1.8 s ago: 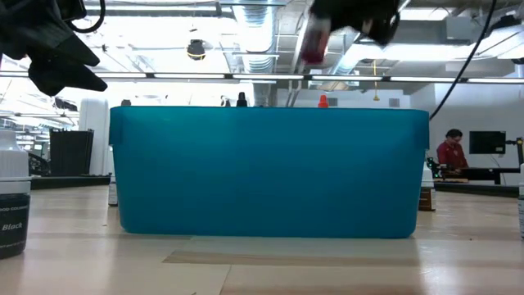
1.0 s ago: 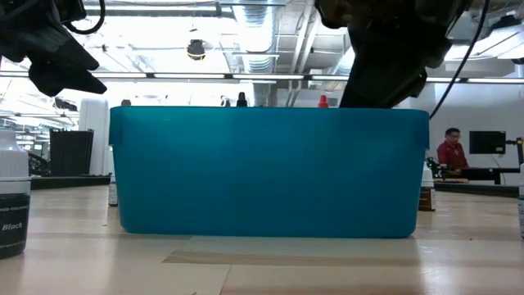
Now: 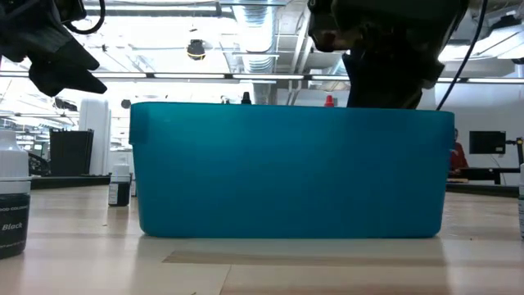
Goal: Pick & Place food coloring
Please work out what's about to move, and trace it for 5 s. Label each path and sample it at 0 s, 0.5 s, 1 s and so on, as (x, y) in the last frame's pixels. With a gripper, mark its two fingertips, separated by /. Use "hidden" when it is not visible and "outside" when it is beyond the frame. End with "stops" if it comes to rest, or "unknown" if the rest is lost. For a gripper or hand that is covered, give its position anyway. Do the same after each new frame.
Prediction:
robot's left gripper: (106, 90)/(97, 68) (107, 89)/(97, 68) (107, 89)/(98, 68) (107, 89)/(98, 68) (107, 89)/(97, 68) (106, 89)/(97, 68) (106, 90)/(96, 70) (106, 89)/(97, 66) (123, 71)/(118, 44) (144, 88)/(148, 66) (148, 99)/(154, 79)
robot's right gripper: (342, 157)/(344, 158) (343, 158)/(346, 160) (343, 159)/(345, 160) (346, 160)/(349, 162) (342, 130)/(344, 135) (386, 91)/(382, 96) (498, 84)/(488, 86) (484, 25)/(479, 32) (474, 48)/(471, 57) (477, 68)/(473, 78) (443, 44)/(438, 53)

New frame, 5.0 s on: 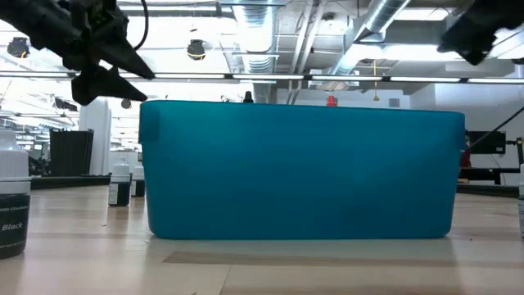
robot's left gripper: (148, 99)/(154, 79) (144, 125)/(152, 107) (126, 132)/(136, 119) (124, 146)/(139, 135) (116, 162)/(130, 158) (114, 162)/(128, 158) (122, 160)/(136, 156) (127, 160)/(140, 156) (122, 180)/(136, 181) (132, 169)/(146, 169) (124, 172)/(139, 171)
robot's right gripper: (443, 44)/(438, 53) (402, 69)/(399, 75) (397, 73)/(395, 79) (397, 76)/(395, 83) (395, 68)/(392, 74) (404, 62)/(401, 69) (405, 73)/(402, 80) (405, 72)/(402, 79) stops

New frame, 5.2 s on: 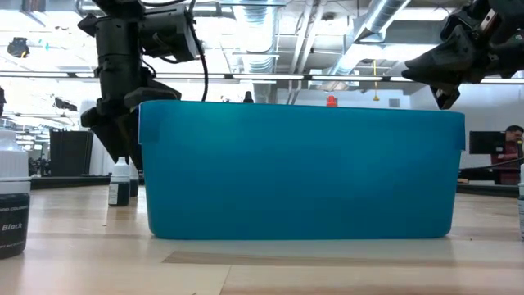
dark food coloring bottle with white cap: (132, 179) (132, 179) (132, 179) (132, 179) (141, 152) hidden (176, 2) hidden (233, 43) hidden hidden
robot's left gripper: (124, 172)/(139, 171) (116, 192)/(132, 195) (121, 191)/(133, 193) (125, 192)/(130, 192) (136, 169)/(140, 170) (162, 80)/(166, 77) outside outside (247, 44)/(256, 30) (204, 108)/(210, 103) (218, 137)/(224, 134)

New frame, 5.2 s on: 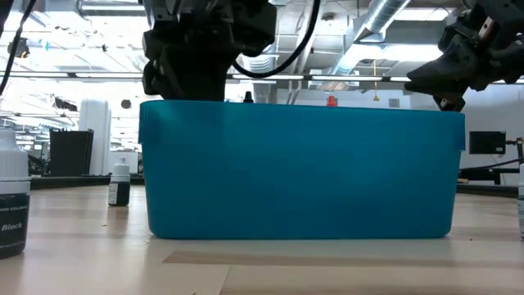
teal plastic bin: (300, 170) (300, 170) (300, 170) (287, 170) (277, 170) stops
robot's left gripper: (208, 150)/(213, 149) (208, 151)/(213, 150) (212, 150)/(217, 149) (203, 179)/(208, 179) (202, 179)/(207, 179) (205, 179)/(211, 179) (202, 179)/(216, 179) (203, 161)/(217, 159) (182, 70)/(193, 60) (114, 42)/(117, 35) (100, 79)/(100, 82)

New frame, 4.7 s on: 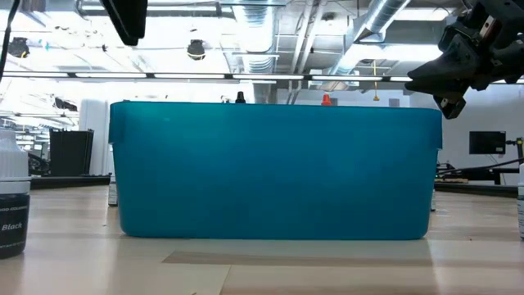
robot's left gripper: (124, 47)/(128, 42) (94, 76)/(96, 78) (83, 99)/(87, 89) (89, 131)/(88, 121) (104, 129)/(104, 120) (115, 128)/(119, 118) (111, 143)/(121, 136) (106, 152)/(113, 143) (105, 179)/(109, 176) (114, 185)/(122, 185) (120, 187)/(127, 186)
robot's right gripper: (407, 80)/(405, 87) (410, 88)/(407, 95) (411, 91)/(408, 98) (411, 93)/(409, 99) stops

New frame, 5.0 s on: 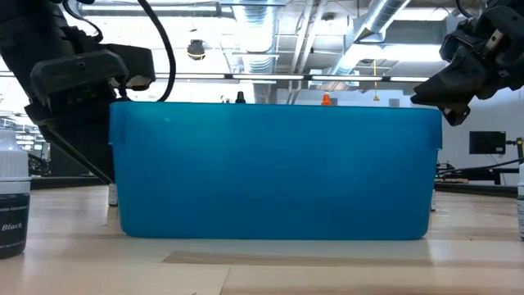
teal plastic bin: (275, 170) (275, 170) (275, 170) (275, 170) (275, 170) (275, 170) (275, 170) (275, 170) (272, 170) (266, 170) (264, 170)
dark food coloring bottle with white cap: (120, 184) (125, 184) hidden hidden (178, 29) (204, 46) hidden hidden hidden hidden hidden
robot's left gripper: (119, 187)/(126, 187) (129, 184)/(131, 183) (131, 183)/(133, 182) (134, 147)/(136, 145) (176, 37)/(178, 29) (213, 68)/(215, 61) (214, 106)/(217, 101) (212, 112)/(215, 108) (211, 152)/(215, 150) stops

